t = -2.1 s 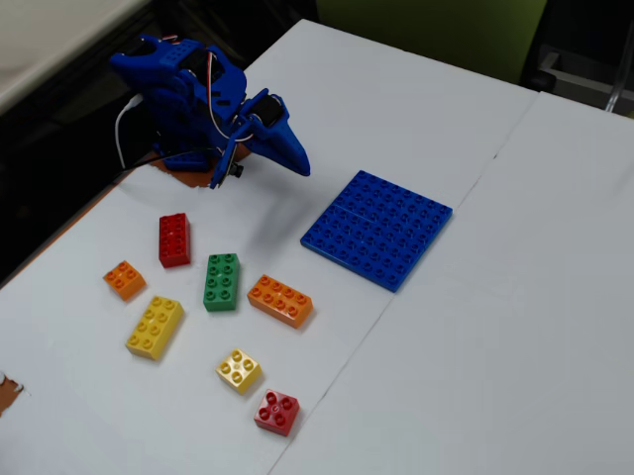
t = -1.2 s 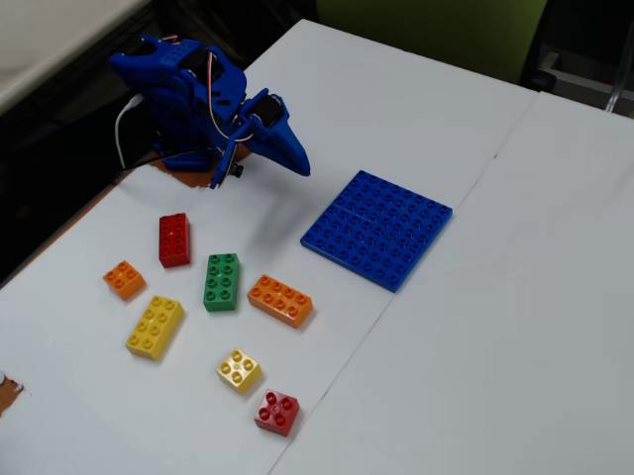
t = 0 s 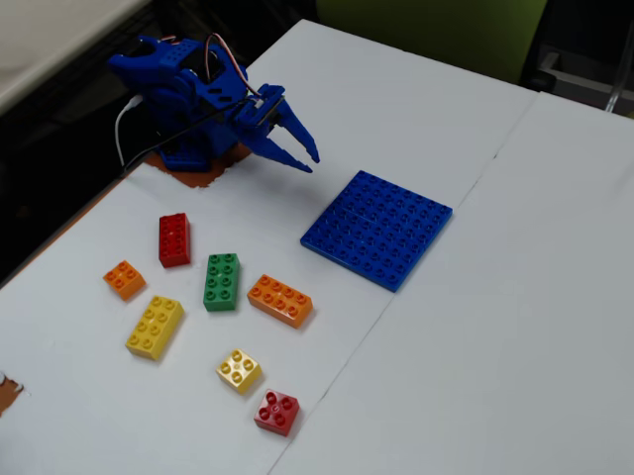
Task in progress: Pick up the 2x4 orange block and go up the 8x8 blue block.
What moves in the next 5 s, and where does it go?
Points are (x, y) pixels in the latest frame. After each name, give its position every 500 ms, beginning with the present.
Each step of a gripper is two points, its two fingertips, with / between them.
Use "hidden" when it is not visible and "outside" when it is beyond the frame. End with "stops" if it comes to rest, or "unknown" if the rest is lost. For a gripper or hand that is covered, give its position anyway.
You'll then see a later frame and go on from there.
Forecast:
orange 2x4 block: (280, 301) (280, 301) (280, 301) (280, 301) (280, 301) (280, 301) (280, 301) (280, 302) (274, 289) (255, 208) (290, 121)
gripper: (314, 183)/(319, 177) (292, 177)/(309, 160) (280, 177)/(305, 151) (264, 232)/(290, 199) (256, 282)/(295, 242) (259, 314)/(305, 271) (258, 321)/(303, 283) (263, 324)/(298, 296) (271, 321)/(290, 305) (229, 217)/(248, 201) (269, 133)/(291, 119)

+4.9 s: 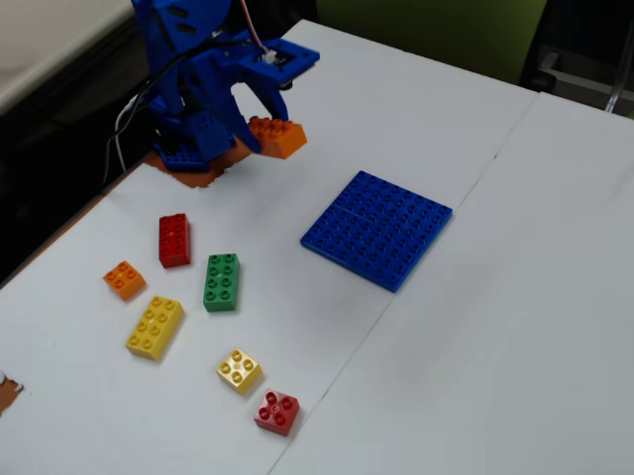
orange 2x4 block: (274, 137) (353, 57) (393, 101) (388, 141) (374, 172) (371, 178) stops
gripper: (260, 154)/(281, 140) (335, 60)/(356, 43) (400, 128)/(417, 109) (373, 171)/(390, 154) (366, 194)/(382, 177) stops

